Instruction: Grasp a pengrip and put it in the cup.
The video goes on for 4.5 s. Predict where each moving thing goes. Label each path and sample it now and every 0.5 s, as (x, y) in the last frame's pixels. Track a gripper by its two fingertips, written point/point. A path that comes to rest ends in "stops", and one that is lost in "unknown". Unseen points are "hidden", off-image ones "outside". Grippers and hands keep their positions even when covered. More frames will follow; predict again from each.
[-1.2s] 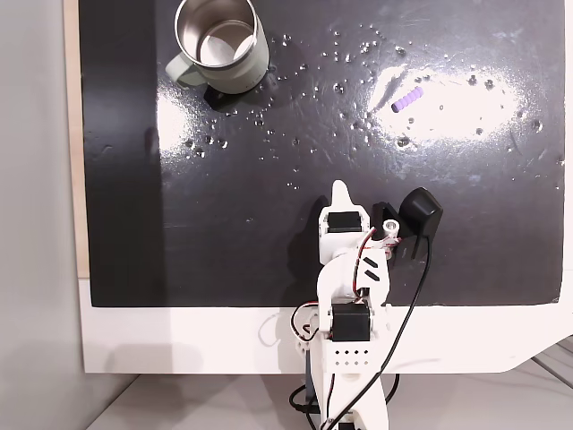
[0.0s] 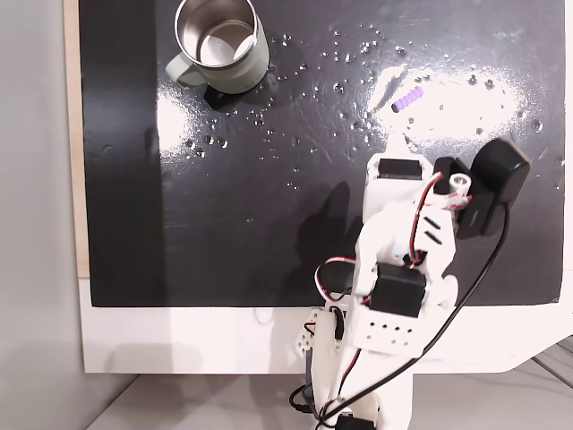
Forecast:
gripper: (393, 141)/(393, 141) (408, 99)/(408, 99) (411, 107)/(408, 90) (412, 109)/(408, 87) (406, 116)/(404, 106) (412, 108)/(412, 107) (390, 60)/(390, 58) (266, 7)/(265, 5) (202, 25)/(201, 23) (205, 26)/(194, 0)

